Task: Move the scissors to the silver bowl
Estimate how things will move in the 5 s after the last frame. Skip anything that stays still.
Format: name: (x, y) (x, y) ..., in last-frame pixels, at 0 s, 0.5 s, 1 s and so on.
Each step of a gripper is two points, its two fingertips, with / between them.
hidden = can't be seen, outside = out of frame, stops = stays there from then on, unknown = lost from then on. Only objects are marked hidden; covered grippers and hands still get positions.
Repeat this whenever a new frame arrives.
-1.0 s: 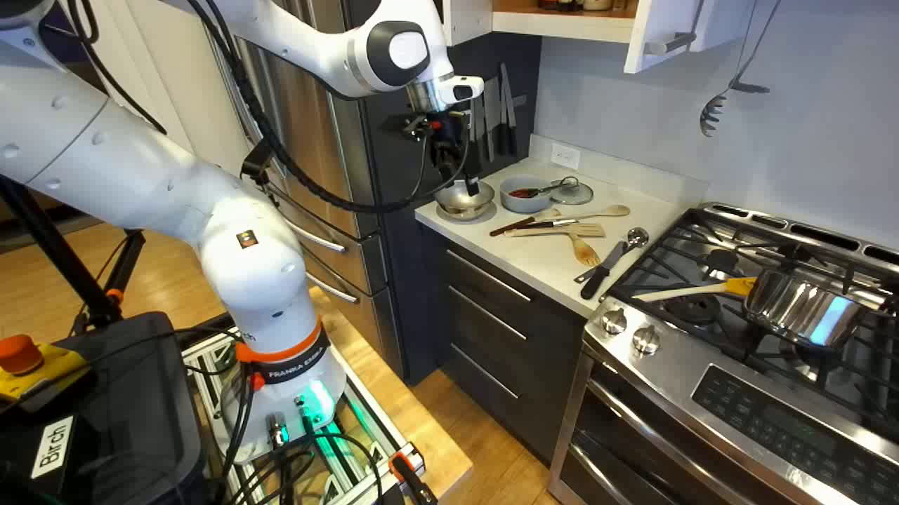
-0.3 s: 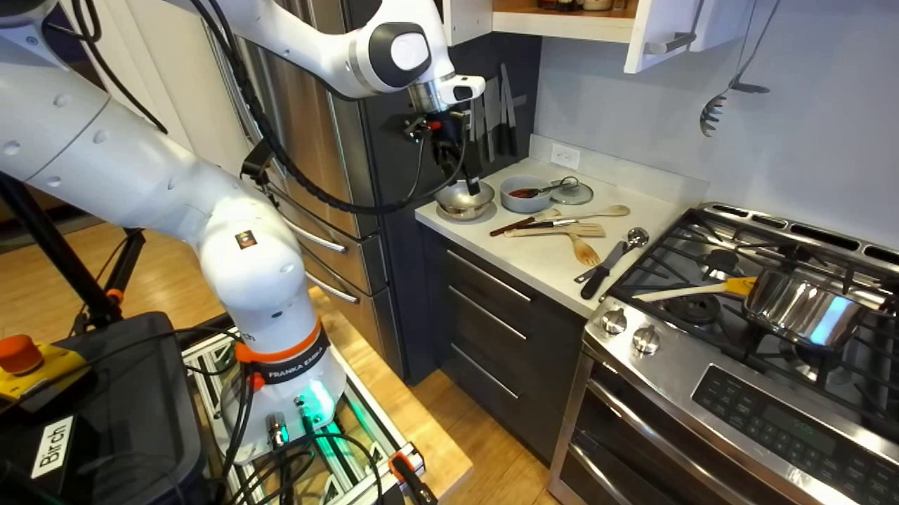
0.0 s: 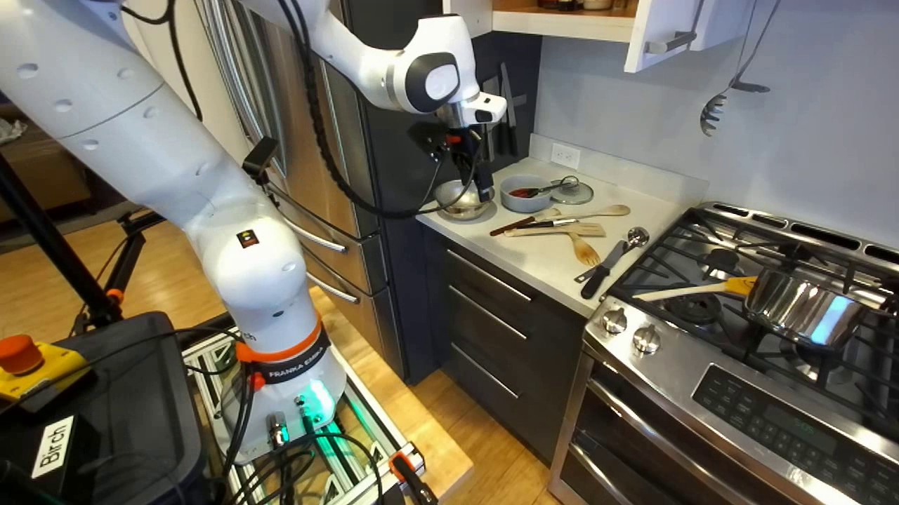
gripper: (486, 201)/(469, 186) (521, 207)/(509, 188) (526, 208)/(514, 189) (533, 204)/(523, 185) (553, 198)/(544, 180) (555, 200)/(548, 183) (556, 200)/(550, 183) (555, 200)/(549, 182) (556, 196)/(552, 183) (557, 192)/(557, 189) (558, 186)/(557, 181)

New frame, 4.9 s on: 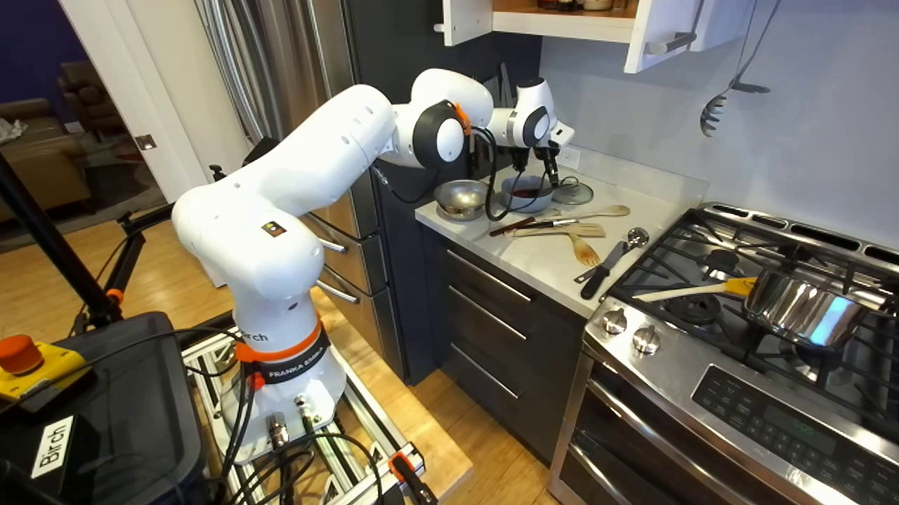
red and black scissors: (545, 188) (545, 188) (545, 189) (545, 189) (549, 179) (552, 169) (534, 150) (518, 154) (511, 162) (493, 171) (487, 185)
gripper: (557, 186)/(556, 182) (568, 194)/(566, 181) (567, 197)/(567, 179) (569, 200)/(570, 184) (573, 185)/(573, 181) (581, 171)/(581, 168) (565, 145)/(565, 141) (539, 145)/(539, 141) (539, 153)/(537, 150) (512, 158)/(510, 156) (499, 175)/(495, 170)

